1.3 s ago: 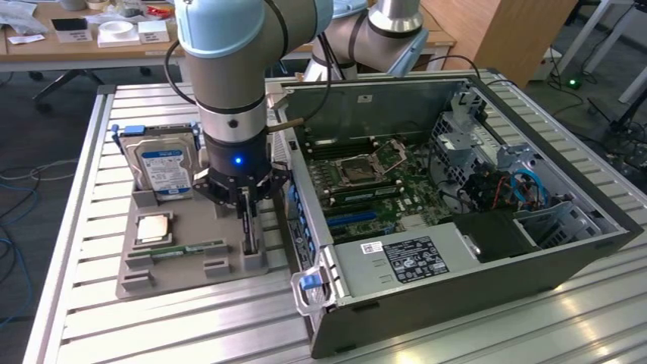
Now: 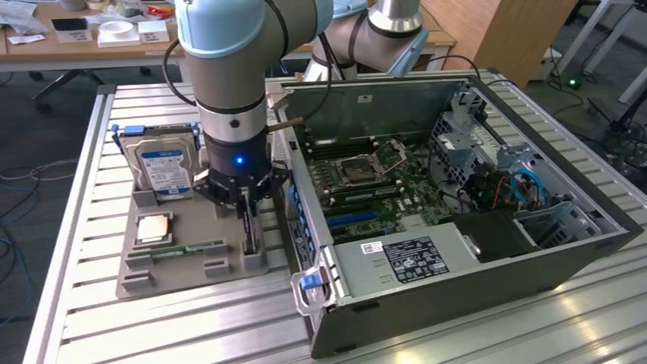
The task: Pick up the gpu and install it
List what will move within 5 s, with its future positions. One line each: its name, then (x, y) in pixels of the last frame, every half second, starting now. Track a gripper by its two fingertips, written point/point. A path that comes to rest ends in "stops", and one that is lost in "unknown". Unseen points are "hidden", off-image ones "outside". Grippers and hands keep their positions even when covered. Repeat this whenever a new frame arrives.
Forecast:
black graphics card: (248, 217) (247, 213) (246, 209) (246, 204) (245, 195) (244, 185) (243, 175) (242, 165) (241, 156) (240, 146) (240, 135)
gripper: (251, 213)/(241, 214) (251, 211)/(241, 213) (251, 206)/(240, 208) (250, 200)/(240, 201) (250, 191)/(239, 193) (249, 182)/(237, 183) (248, 171)/(236, 172) (247, 161)/(235, 163) (247, 151)/(234, 152) (246, 140)/(233, 141) (245, 129)/(232, 130)

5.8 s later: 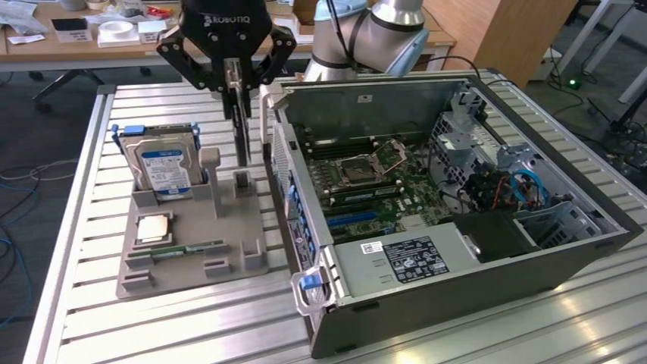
black graphics card: (238, 118) (238, 117) (238, 115) (238, 113) (240, 113) (245, 112) (250, 111) (254, 110) (260, 109) (266, 108) (273, 107)
gripper: (244, 115)/(230, 116) (244, 110)/(230, 111) (244, 110)/(230, 111) (244, 110)/(230, 111) (246, 110)/(232, 111) (250, 109)/(236, 110) (254, 109)/(240, 110) (258, 108)/(244, 109) (263, 107)/(249, 108) (269, 106)/(256, 107) (276, 104)/(263, 105)

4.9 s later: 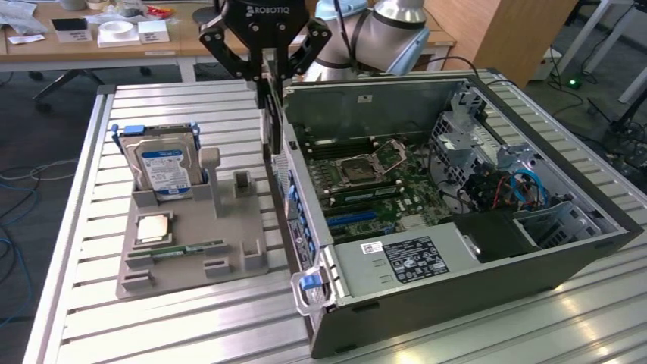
black graphics card: (272, 107) (283, 105) (298, 103) (305, 102) (311, 100) (321, 99) (329, 97) (338, 95) (347, 94) (356, 92) (363, 90)
gripper: (275, 105)/(262, 106) (290, 101)/(277, 102) (298, 99)/(285, 100) (305, 98)/(292, 99) (312, 96)/(299, 97) (319, 95)/(307, 96) (328, 93)/(317, 94) (337, 92)/(326, 92) (345, 90)/(334, 91) (353, 88)/(342, 89) (362, 87)/(351, 88)

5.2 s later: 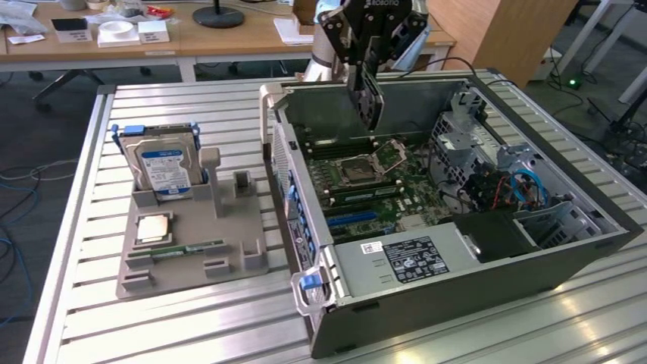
black graphics card: (366, 89) (372, 88) (377, 86) (383, 84) (388, 83) (394, 81) (399, 80) (405, 78) (407, 78) (407, 78) (414, 77)
gripper: (365, 86)/(354, 87) (372, 85)/(362, 86) (378, 83)/(367, 84) (383, 82)/(373, 82) (389, 80)/(379, 81) (395, 79)/(385, 79) (401, 77)/(391, 78) (408, 76)/(398, 76) (409, 75)/(400, 76) (410, 75)/(400, 76) (414, 75)/(405, 76)

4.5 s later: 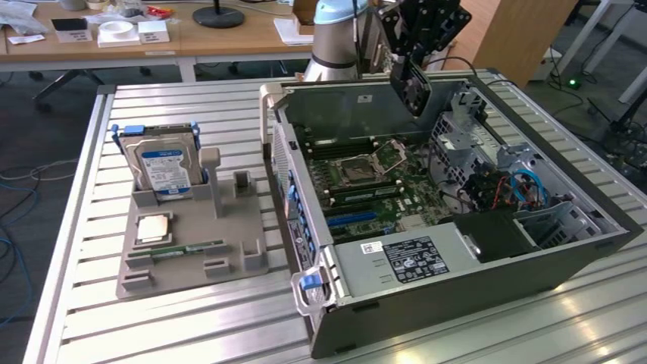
black graphics card: (407, 78) (414, 77) (420, 76) (428, 75) (433, 74) (438, 73) (444, 73) (451, 72) (458, 72) stops
gripper: (410, 75)/(400, 76) (414, 75)/(405, 76) (422, 75)/(412, 75) (428, 74)/(419, 75) (434, 74)/(425, 74) (440, 73)/(431, 74) (447, 73)/(438, 73) (454, 72)/(445, 73) (461, 71)/(452, 72) stops

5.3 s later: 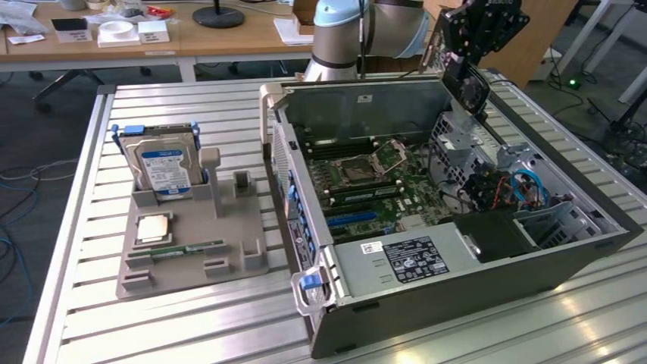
black graphics card: (462, 75) (465, 78) (467, 81) (470, 83) stops
gripper: (465, 74)/(456, 75) (468, 77)/(459, 78) (472, 80)/(463, 81) (475, 83)/(466, 84) (478, 86)/(469, 87) stops

